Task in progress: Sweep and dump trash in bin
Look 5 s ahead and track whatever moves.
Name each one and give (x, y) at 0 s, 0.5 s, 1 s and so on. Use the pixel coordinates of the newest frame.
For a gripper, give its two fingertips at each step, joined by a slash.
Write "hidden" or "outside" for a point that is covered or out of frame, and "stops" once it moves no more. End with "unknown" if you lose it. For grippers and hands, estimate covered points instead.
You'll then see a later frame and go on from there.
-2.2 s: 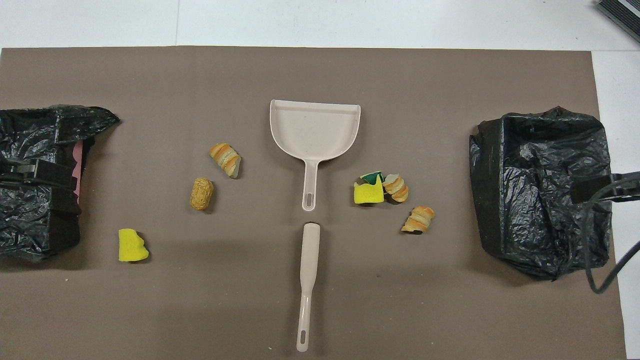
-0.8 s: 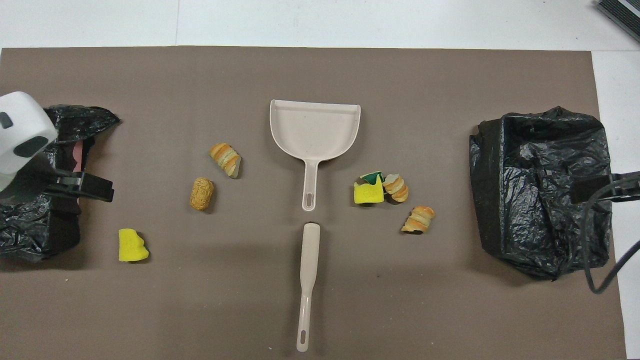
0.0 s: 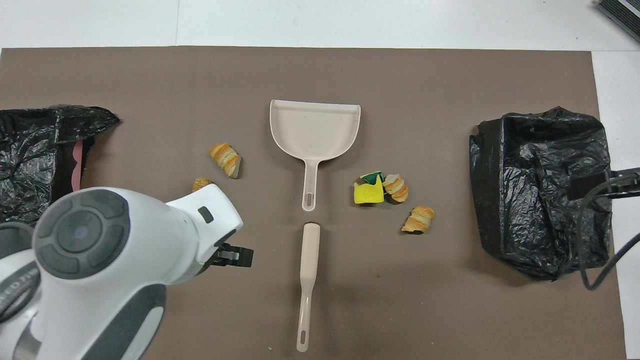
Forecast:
beige hand brush: (308, 282) (308, 282) (308, 282) (308, 282) (308, 282) (293, 274) (247, 250) (154, 261) (119, 274) (146, 256) (177, 223)
yellow sponge piece: hidden (132, 246) (132, 246) (132, 246) (132, 246) (132, 246) (132, 246) (132, 246) (136, 241) (162, 219) (198, 188)
brown bread nugget: (202, 194) (202, 194) (202, 194) (202, 194) (202, 194) (202, 194) (202, 194) (202, 194) (202, 194) (208, 191) (218, 187)
left gripper: (253, 251)/(251, 266) (280, 273)/(278, 287) (290, 304)/(321, 309) (294, 310)/(318, 313) (300, 311)/(311, 312) (286, 302)/(297, 302) (243, 274)/(255, 274) (161, 285)/(171, 282) (129, 296)/(139, 291) (150, 277)/(160, 274) (174, 243)/(185, 243)
right gripper: (568, 181)/(570, 199) (564, 180)/(566, 197) (561, 180)/(563, 198) (559, 181)/(561, 198) (559, 181)/(561, 198) (548, 179)/(550, 196) (514, 172)/(517, 189) (370, 172)/(388, 180) (303, 178)/(319, 180) (305, 184)/(316, 185) (304, 190)/(315, 189)

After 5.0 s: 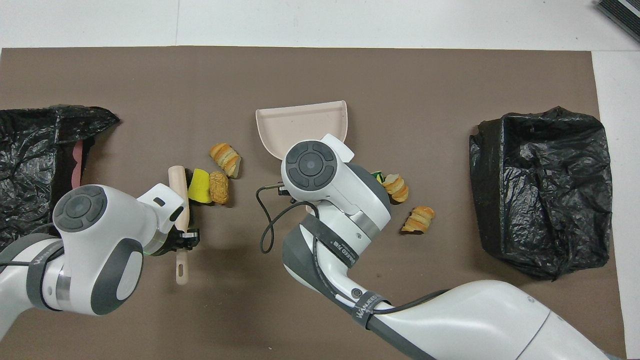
beige dustpan: (304, 141) (307, 151) (294, 178) (282, 184) (274, 189) (274, 189) (292, 185) (391, 167) (533, 174) (587, 194) (597, 207)
beige hand brush: (179, 221) (170, 195) (165, 186) (189, 191) (216, 199) (241, 214) (224, 207) (183, 195) (226, 230) (256, 262) (264, 272)
yellow sponge piece: (200, 186) (196, 175) (198, 172) (217, 173) (244, 178) (282, 192) (298, 187) (393, 169) (531, 175) (574, 192) (562, 201)
brown bread nugget: (219, 187) (219, 187) (221, 188) (230, 191) (245, 199) (267, 216) (283, 213) (373, 198) (509, 207) (548, 224) (537, 225)
striped croissant piece: (226, 159) (226, 159) (228, 158) (237, 155) (254, 156) (286, 165) (302, 160) (392, 139) (520, 145) (555, 166) (546, 176)
left gripper: (176, 241)/(187, 241) (167, 215)/(178, 215) (157, 206)/(167, 208) (177, 209)/(187, 213) (200, 217)/(210, 222) (222, 231)/(231, 237) (208, 225)/(217, 230) (174, 215)/(185, 217) (220, 254)/(231, 254) (251, 288)/(262, 288) (261, 270)/(269, 275)
right gripper: (304, 190)/(315, 189) (335, 190)/(344, 182) (337, 203)/(342, 193) (325, 209)/(330, 199) (317, 214)/(322, 204) (317, 214)/(322, 204) (338, 211)/(343, 201) (456, 197)/(461, 186) outside outside outside

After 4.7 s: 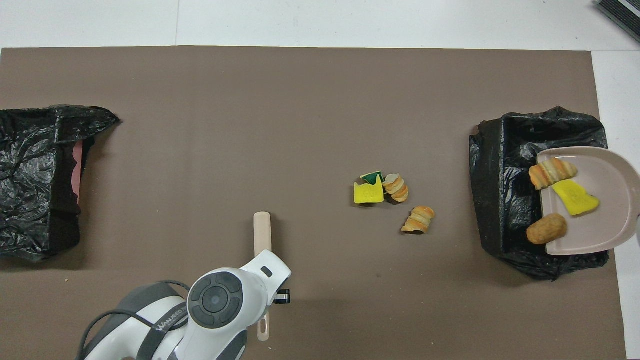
beige dustpan: (593, 201) (598, 211) (599, 219) (513, 191) (396, 150) (315, 125) (283, 119) (273, 121) (267, 123) stops
yellow sponge piece: (575, 197) (555, 203) (537, 209) hidden (545, 206) stops
brown bread nugget: (547, 229) (532, 223) (519, 217) hidden (519, 217) stops
striped croissant piece: (553, 173) (542, 177) (533, 181) hidden (547, 177) stops
left gripper: (258, 298)/(269, 298) (262, 256)/(268, 263) (255, 211)/(257, 225) (176, 172)/(176, 188) (116, 161)/(116, 178) (90, 163)/(91, 180) (82, 168)/(82, 186) (78, 171)/(77, 189) (77, 170)/(76, 188) (74, 167)/(73, 185) (75, 161)/(73, 179)
right gripper: outside outside outside (511, 224)/(521, 214) (424, 206)/(435, 200) (312, 177)/(325, 177) (275, 165)/(286, 166) (266, 169)/(278, 170) (252, 194)/(269, 194) (240, 249)/(266, 250) (254, 309)/(275, 309)

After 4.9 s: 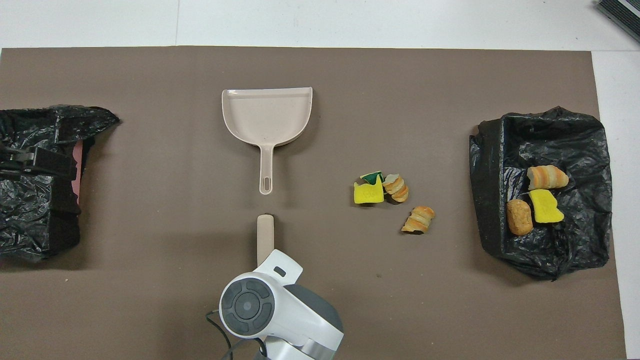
beige dustpan: (267, 123) (267, 123) (267, 123) (267, 123) (267, 123) (267, 123) (266, 121) (263, 113) (260, 107) (244, 127) (238, 156)
beige hand brush: (265, 273) (265, 273) (272, 272) (276, 269) (361, 246) (433, 227) (416, 230) (389, 233) (410, 226) (406, 235) (389, 243)
yellow and green sponge piece: (369, 189) (369, 189) (369, 189) (369, 189) (369, 189) (369, 189) (359, 190) (329, 192) (329, 192) (329, 192) (322, 191)
striped croissant piece: (396, 187) (396, 187) (396, 187) (396, 187) (396, 187) (396, 187) (386, 189) (356, 194) (356, 194) (356, 194) (348, 194)
striped croissant piece: (419, 220) (419, 220) (419, 220) (419, 220) (419, 220) (419, 220) (405, 222) (368, 228) (370, 228) (370, 228) (359, 230)
left gripper: (75, 161)/(73, 179) (75, 161)/(73, 179) (141, 164)/(138, 181) (160, 165)/(157, 181) (210, 164)/(224, 171) (255, 164)/(279, 164) (255, 164)/(266, 165) (233, 152)/(242, 157) (216, 143)/(224, 151) (185, 143)/(189, 153) (171, 154)/(171, 165)
right gripper: (252, 308)/(277, 308) (259, 313)/(270, 313) (270, 313)/(281, 312) (275, 310)/(286, 309) (360, 284)/(371, 282) (433, 261)/(444, 259) (418, 265)/(429, 262) (393, 269)/(404, 266) (412, 264)/(423, 262) (409, 269)/(420, 266) (391, 273)/(402, 271)

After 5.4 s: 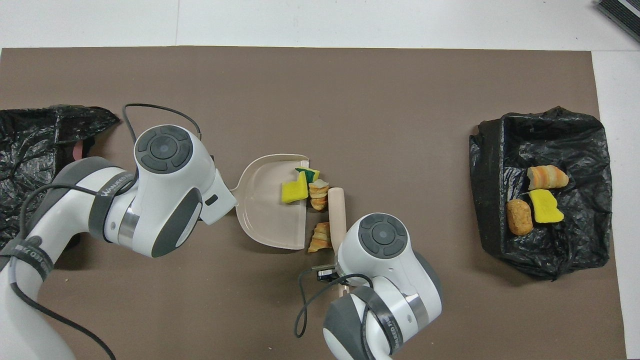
beige dustpan: (268, 201) (276, 212) (274, 209) (223, 166) (188, 155) (96, 152) (33, 160) (5, 166) hidden hidden hidden
beige hand brush: (339, 245) (306, 241) (318, 244) (337, 272) (317, 282) (309, 284) stops
yellow and green sponge piece: (298, 186) (269, 204) (268, 202) (216, 158) (180, 148) (87, 145) (23, 143) hidden hidden hidden (5, 172)
striped croissant piece: (319, 194) (290, 206) (291, 201) (241, 156) (206, 146) (114, 142) (42, 151) (5, 158) (23, 164) (34, 166) (33, 164)
striped croissant piece: (321, 237) (291, 248) (292, 246) (250, 206) (215, 198) (127, 194) (57, 203) (13, 210) (13, 216) (23, 224) (29, 229)
left gripper: (208, 195)/(208, 205) (216, 205)/(216, 215) (213, 203)/(213, 213) (152, 164)/(152, 177) (111, 154)/(111, 167) outside outside outside outside outside outside
right gripper: (336, 274)/(347, 273) (302, 274)/(313, 274) (314, 280)/(325, 280) (333, 310)/(344, 310) (312, 317)/(323, 317) (303, 314)/(315, 314) (331, 243)/(335, 253) (427, 172)/(429, 188) (520, 160)/(522, 177) (555, 167)/(557, 185) (565, 172)/(567, 190)

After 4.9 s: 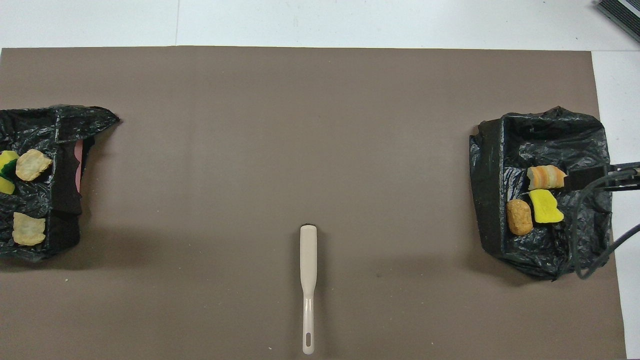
beige dustpan: hidden hidden (68, 124) (142, 114) (219, 122) (273, 128) (314, 141) (312, 138) (308, 134) stops
left gripper: outside outside (4, 164)/(13, 175) (108, 161)/(120, 167) (202, 172)/(214, 175) (259, 181)/(271, 183) (306, 189)/(317, 190) (304, 177)/(320, 178) (269, 143)/(284, 151) (185, 116)/(186, 134) (113, 122)/(111, 141)

